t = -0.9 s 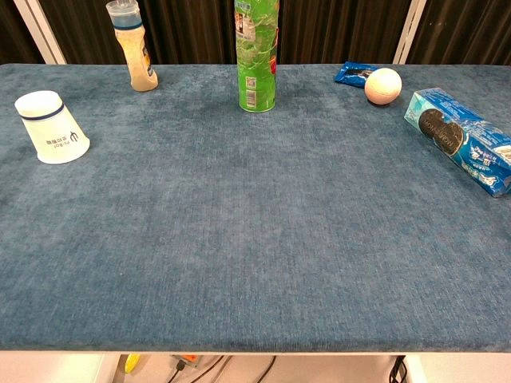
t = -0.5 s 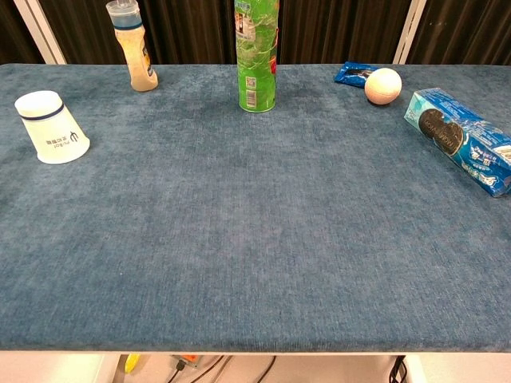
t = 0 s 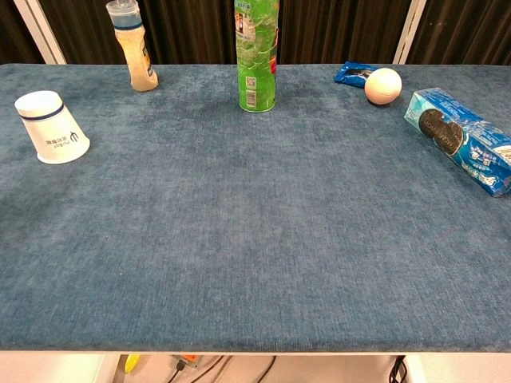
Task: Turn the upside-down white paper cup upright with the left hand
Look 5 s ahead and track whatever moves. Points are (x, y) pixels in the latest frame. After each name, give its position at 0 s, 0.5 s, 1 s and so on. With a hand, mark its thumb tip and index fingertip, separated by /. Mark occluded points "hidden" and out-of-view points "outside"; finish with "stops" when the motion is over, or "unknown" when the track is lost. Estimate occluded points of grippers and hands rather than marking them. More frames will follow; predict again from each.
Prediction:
white paper cup: (52, 128) (52, 128) (52, 128) (49, 129) (68, 127) (81, 131) (89, 141) (93, 142) (101, 130) stops
left robot hand: outside (0, 112)/(66, 54) (15, 144)/(79, 92) (25, 139)/(64, 106) (48, 139)/(77, 105) (71, 150)/(84, 109) (77, 160)/(97, 122) (72, 154)/(99, 104) (77, 161)/(111, 102) (102, 153)/(124, 108) (118, 141)/(128, 105)

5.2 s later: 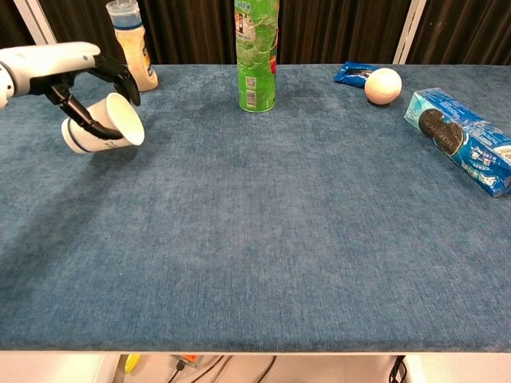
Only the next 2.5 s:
white paper cup: (104, 124) (80, 107) (39, 112) (36, 126) stops
left robot hand: (121, 136)/(128, 102) (89, 102)/(90, 75) (43, 105)/(38, 77) (36, 120)/(32, 89) (27, 117)/(30, 80) outside

